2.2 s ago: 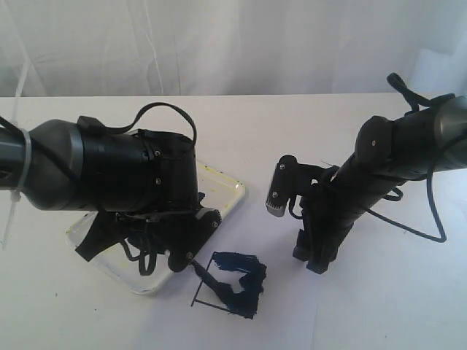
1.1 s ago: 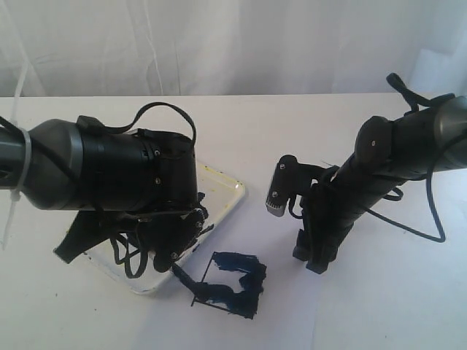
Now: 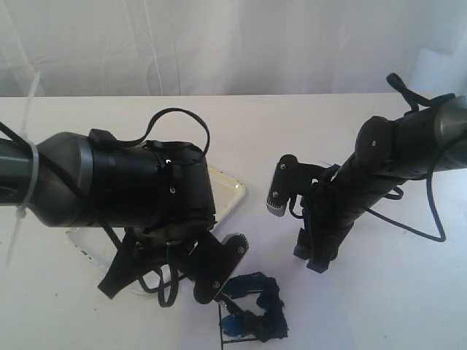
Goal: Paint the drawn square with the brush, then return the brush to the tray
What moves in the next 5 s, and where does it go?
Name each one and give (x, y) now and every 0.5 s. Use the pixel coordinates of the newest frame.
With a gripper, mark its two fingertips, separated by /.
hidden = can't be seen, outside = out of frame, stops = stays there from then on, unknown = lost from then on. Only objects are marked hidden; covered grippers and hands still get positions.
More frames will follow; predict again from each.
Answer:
black paintbrush: (180, 260) (163, 261) (151, 249) (142, 243) (145, 241) (152, 240) (159, 239) (162, 237) (153, 234) (140, 229) (142, 223)
white paper sheet with drawn square: (259, 297) (256, 295) (247, 282) (245, 280) (246, 282) (248, 285) (249, 287) (250, 287) (248, 284) (245, 280) (245, 280)
robot's left gripper: (160, 236)/(151, 248) (145, 238)/(136, 251) (119, 219)/(111, 231) (107, 213)/(99, 227) (97, 218)/(89, 232) (108, 214)/(100, 227) (142, 222)/(136, 235) (143, 218)/(136, 230) (138, 222)/(131, 234) (114, 199)/(106, 211) (125, 196)/(118, 208)

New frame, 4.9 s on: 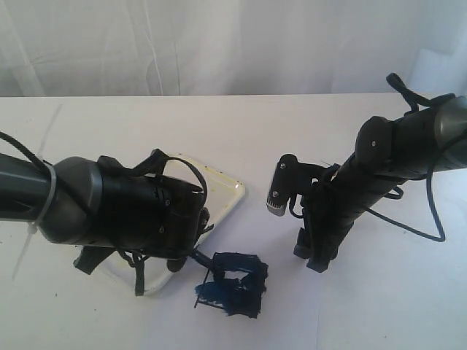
black paintbrush: (139, 222) (155, 226) (141, 218) (153, 211) (152, 222) (134, 212) (133, 200) (133, 211) (132, 219) (133, 228) (134, 220)
robot's left gripper: (117, 194)/(110, 206) (156, 206)/(150, 218) (127, 195)/(119, 207) (146, 193)/(139, 205) (150, 205)/(143, 217) (125, 190)/(117, 202) (125, 181)/(118, 193) (117, 191)/(109, 203) (121, 193)/(114, 205) (126, 206)/(118, 217) (125, 196)/(117, 207)

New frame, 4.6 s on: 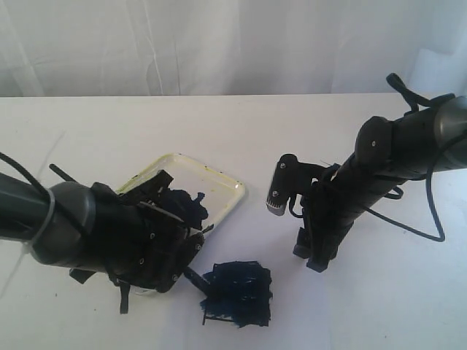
black paintbrush: (133, 230) (134, 217) (135, 219) (124, 197) (100, 195) (90, 194) (90, 195) (95, 200) (93, 204) stops
robot's left gripper: (125, 208)/(116, 219) (127, 194)/(119, 205) (124, 197)/(116, 208) (118, 172)/(112, 184) (61, 169)/(57, 182) (56, 179)/(52, 192) (67, 170)/(62, 181) (77, 184)/(74, 195) (76, 187)/(72, 198) (78, 177)/(66, 206) (62, 166)/(56, 185)
robot's right gripper: (316, 230)/(328, 200) (316, 230)/(328, 200) (316, 230)/(328, 200) (316, 230)/(328, 199) (312, 201)/(331, 166) (310, 168)/(339, 134) (311, 158)/(342, 126) (311, 158)/(342, 126) (311, 158)/(342, 125) (310, 160)/(342, 128) (307, 160)/(343, 133)

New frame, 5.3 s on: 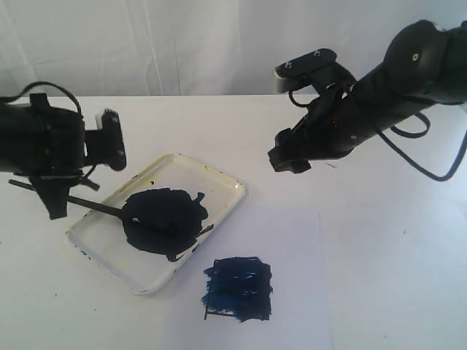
robot's left gripper: (48, 155)/(49, 157) (25, 187)/(28, 188) outside outside outside outside outside outside outside outside outside
robot's right gripper: (302, 142)/(339, 130) (373, 144)/(373, 144) (454, 174)/(454, 174) (466, 168)/(466, 168) outside outside outside outside outside outside outside

